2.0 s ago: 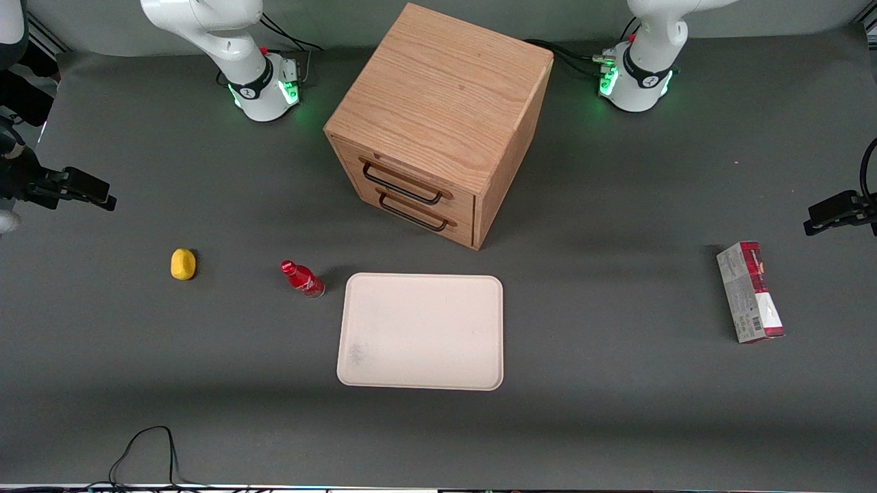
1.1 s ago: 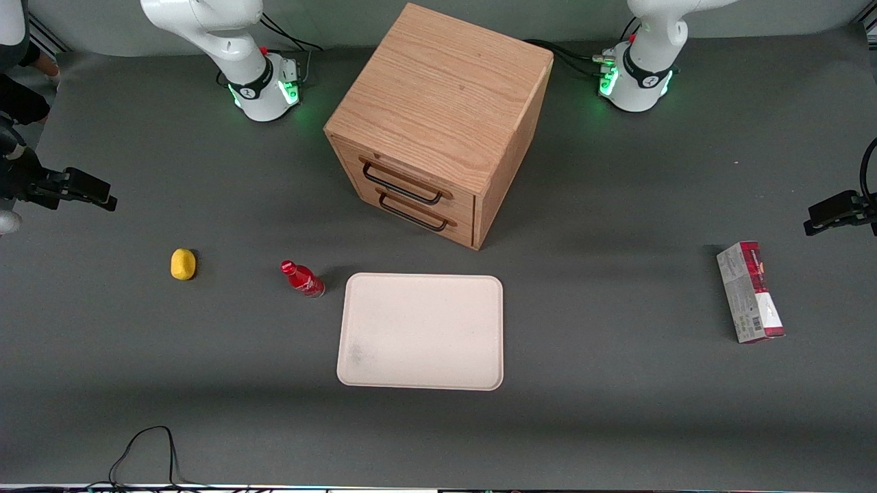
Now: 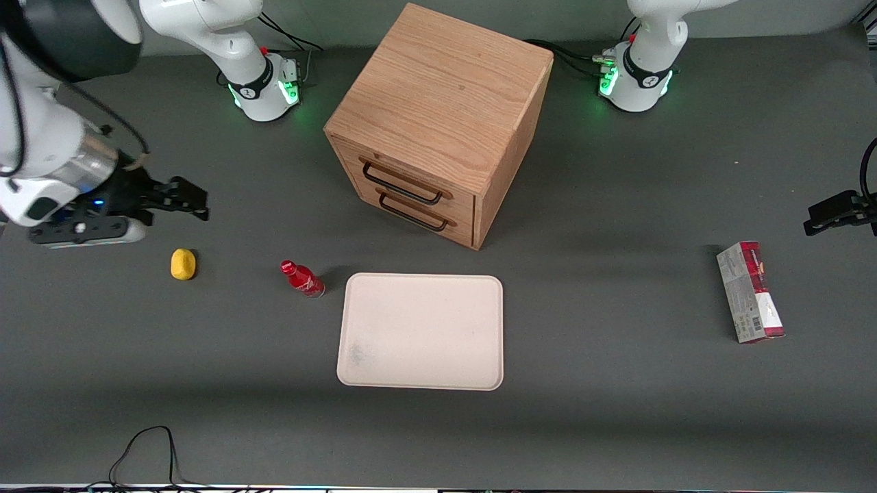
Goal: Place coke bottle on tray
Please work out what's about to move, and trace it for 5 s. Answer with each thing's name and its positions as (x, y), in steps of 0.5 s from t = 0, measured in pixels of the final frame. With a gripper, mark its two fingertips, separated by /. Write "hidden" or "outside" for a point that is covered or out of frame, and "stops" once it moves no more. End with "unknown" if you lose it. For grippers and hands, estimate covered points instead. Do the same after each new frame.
red coke bottle: (303, 279) (303, 279) (303, 279) (303, 279) (303, 279) (303, 279) (303, 279) (305, 279) (295, 273) (265, 252) (233, 230)
gripper: (155, 220)/(206, 216) (201, 209)/(251, 204) (215, 222)/(262, 218) (246, 248)/(289, 244) (264, 263)/(304, 260) (268, 267)/(307, 264) (268, 274)/(307, 270) (284, 273)/(304, 272) (283, 270)/(296, 269) (237, 242)/(253, 241) (202, 218)/(220, 217)

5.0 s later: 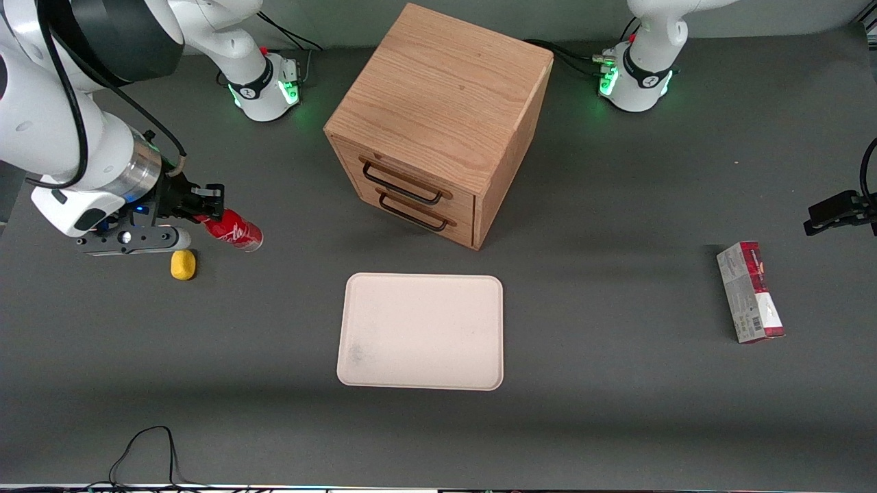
red coke bottle: (230, 227) (265, 258) (307, 281) (336, 308) (351, 330) (357, 335) stops
gripper: (202, 218)/(220, 217) (229, 239)/(248, 237) (287, 275)/(305, 271) (313, 301)/(330, 297) (334, 326)/(348, 323) (341, 335)/(355, 332) (337, 337)/(359, 333) (320, 336)/(364, 329) (273, 275)/(324, 267) (212, 214)/(268, 209) (150, 208)/(203, 210)

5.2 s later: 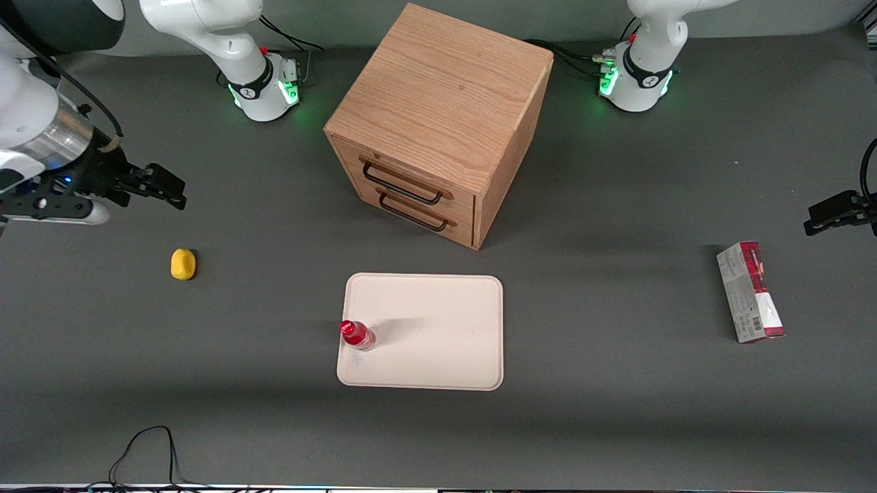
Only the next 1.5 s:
gripper: (131, 203)/(183, 205) (106, 202)/(159, 203) (79, 206)/(132, 205) (75, 206)/(127, 205)

